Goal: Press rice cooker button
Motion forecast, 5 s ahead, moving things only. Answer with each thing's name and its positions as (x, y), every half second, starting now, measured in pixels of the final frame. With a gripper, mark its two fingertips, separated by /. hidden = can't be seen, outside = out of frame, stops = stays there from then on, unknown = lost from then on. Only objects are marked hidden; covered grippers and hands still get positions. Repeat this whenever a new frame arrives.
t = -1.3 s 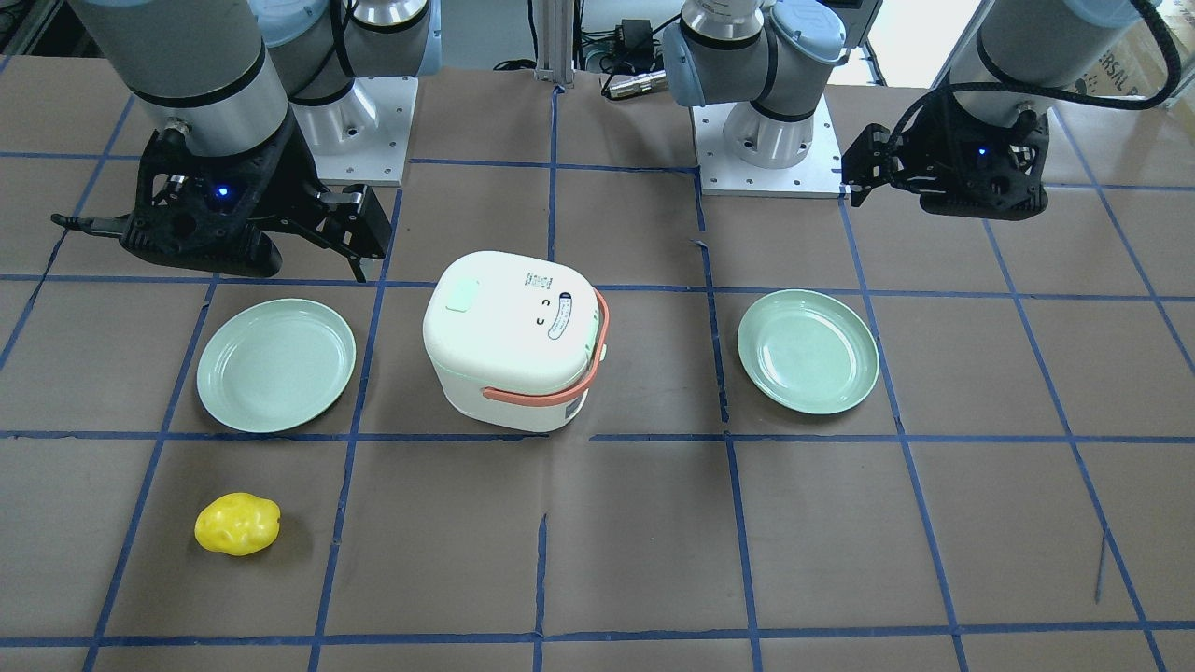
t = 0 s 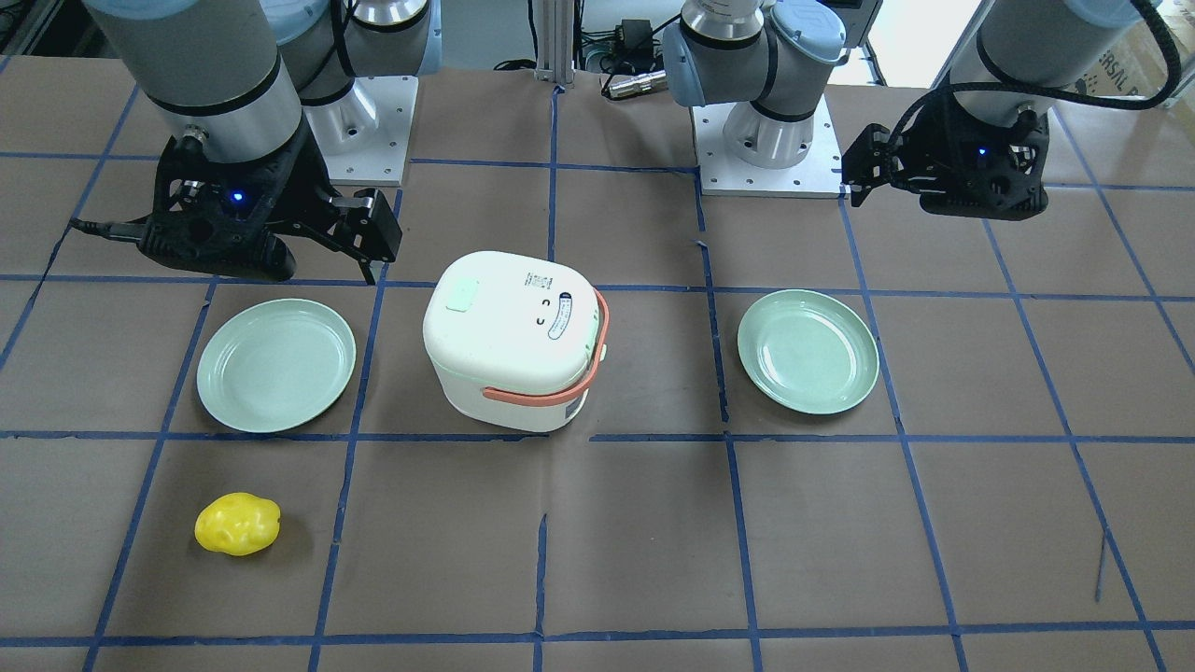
left gripper: (370, 284)/(263, 276) (440, 300)/(365, 293) (470, 306)/(421, 300) (465, 302)/(441, 299) (462, 301)/(450, 299) (460, 301)/(449, 299) (459, 301)/(448, 299) (459, 302)/(448, 300) (454, 297)/(427, 294) (446, 290)/(398, 284) (423, 288)/(354, 281)

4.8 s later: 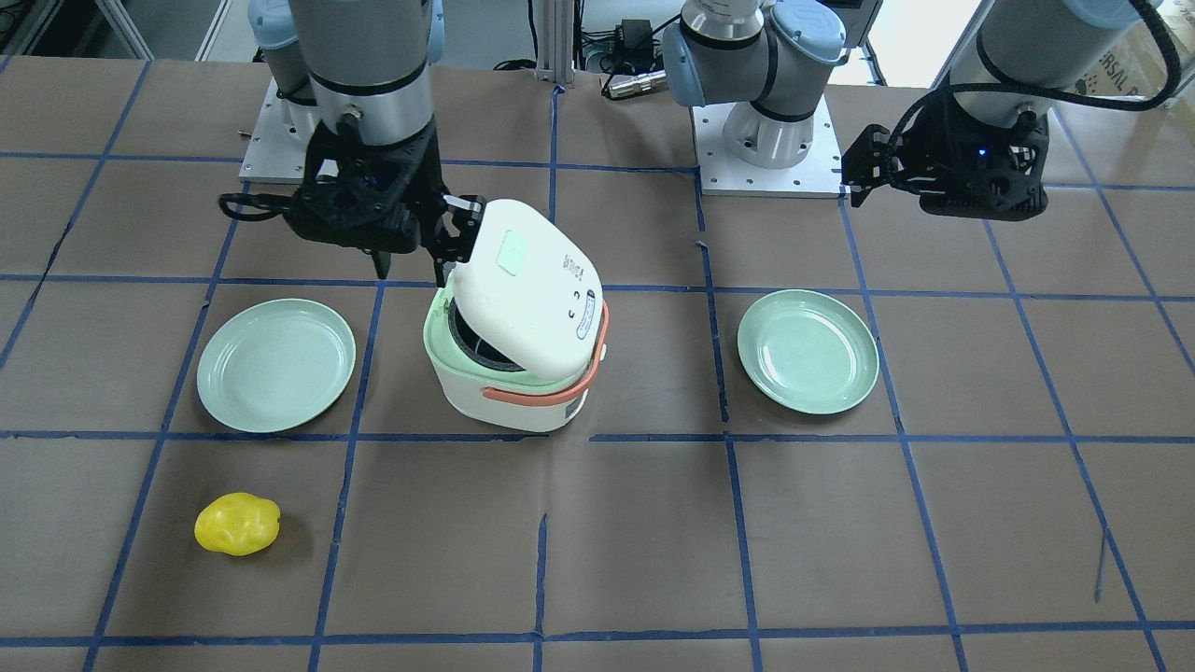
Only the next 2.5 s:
left gripper: (441, 286)/(381, 278) (397, 293)/(314, 286) (352, 300)/(248, 294) (343, 300)/(231, 295) (350, 298)/(239, 293) (357, 295)/(246, 291)

